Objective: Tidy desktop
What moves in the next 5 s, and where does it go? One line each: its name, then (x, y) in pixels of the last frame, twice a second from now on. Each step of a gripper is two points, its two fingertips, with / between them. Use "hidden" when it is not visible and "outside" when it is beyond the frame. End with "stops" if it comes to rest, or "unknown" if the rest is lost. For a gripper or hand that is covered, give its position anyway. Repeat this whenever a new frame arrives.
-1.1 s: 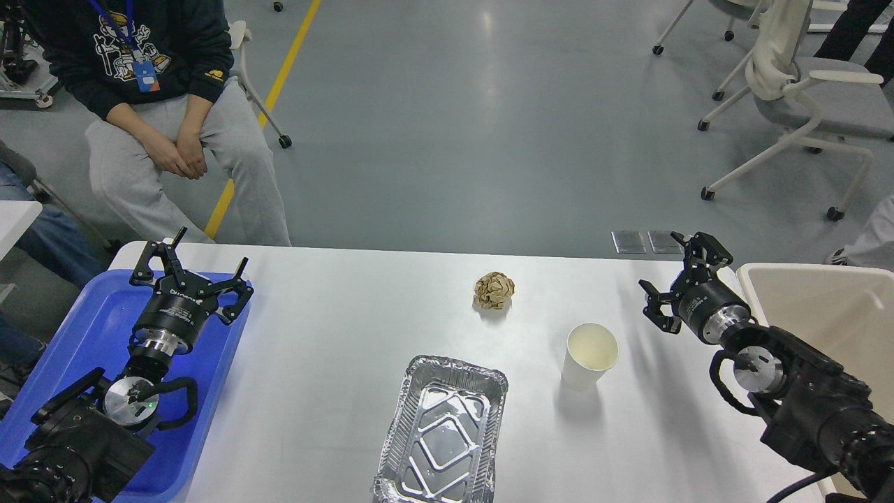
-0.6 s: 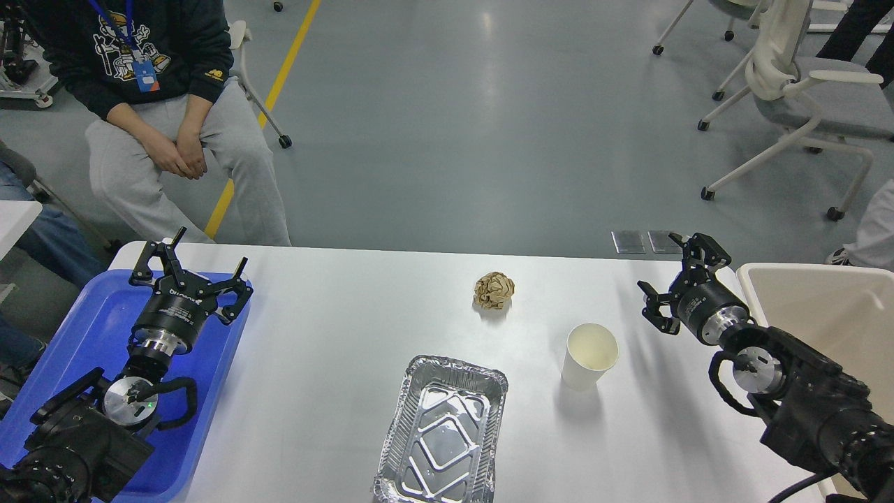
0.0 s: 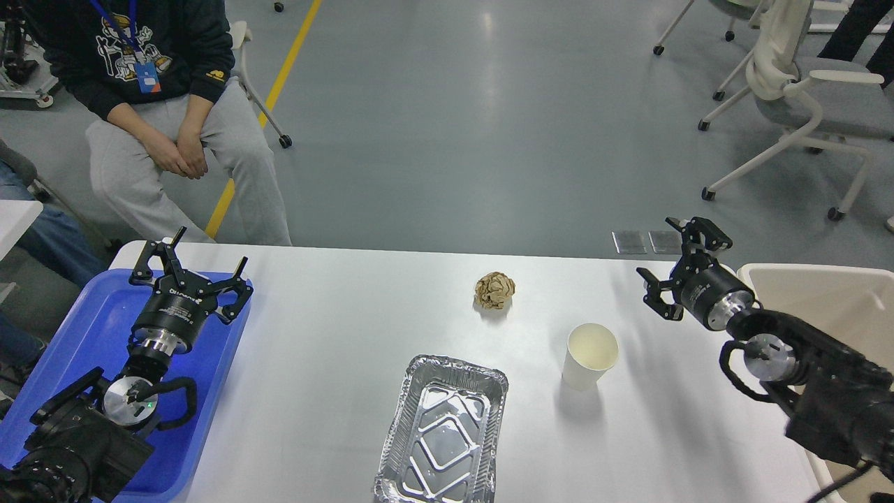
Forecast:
white paper cup: (588, 355) (588, 355) (588, 355) (588, 355) (588, 355) (588, 355) (592, 355) (611, 348) (658, 270) (708, 190) (837, 156)
robot's right gripper: (671, 218)/(642, 262) (671, 193)/(655, 245) (633, 221)/(651, 265) (599, 277)/(641, 294) (589, 307)/(636, 306) (589, 331)/(630, 328) (607, 342)/(608, 342) (620, 338)/(620, 338) (653, 264)/(653, 264) (724, 178)/(724, 178) outside

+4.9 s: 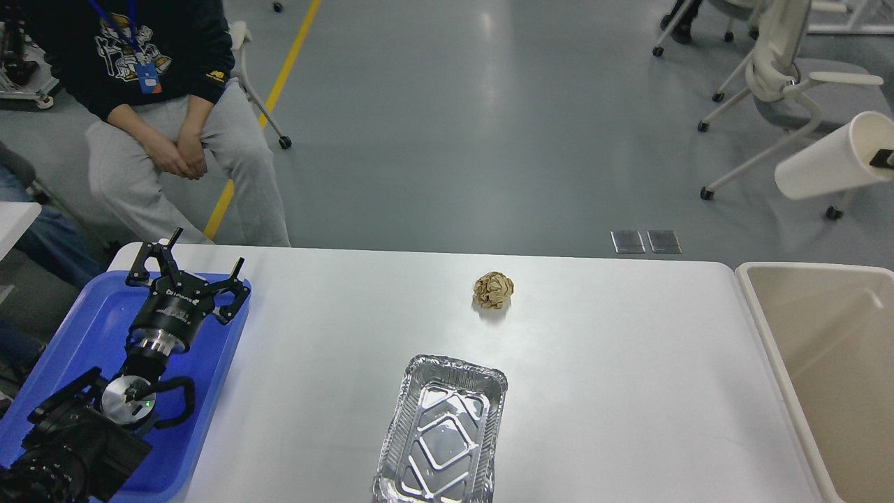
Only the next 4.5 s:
white paper cup: (837, 156) hidden hidden (869, 381) (866, 387) hidden hidden hidden hidden hidden
robot's right gripper: (879, 148)/(879, 148) outside outside outside outside/(893, 442) outside outside (854, 149)/(795, 194) (721, 124)/(668, 167) (652, 180)/(606, 217)

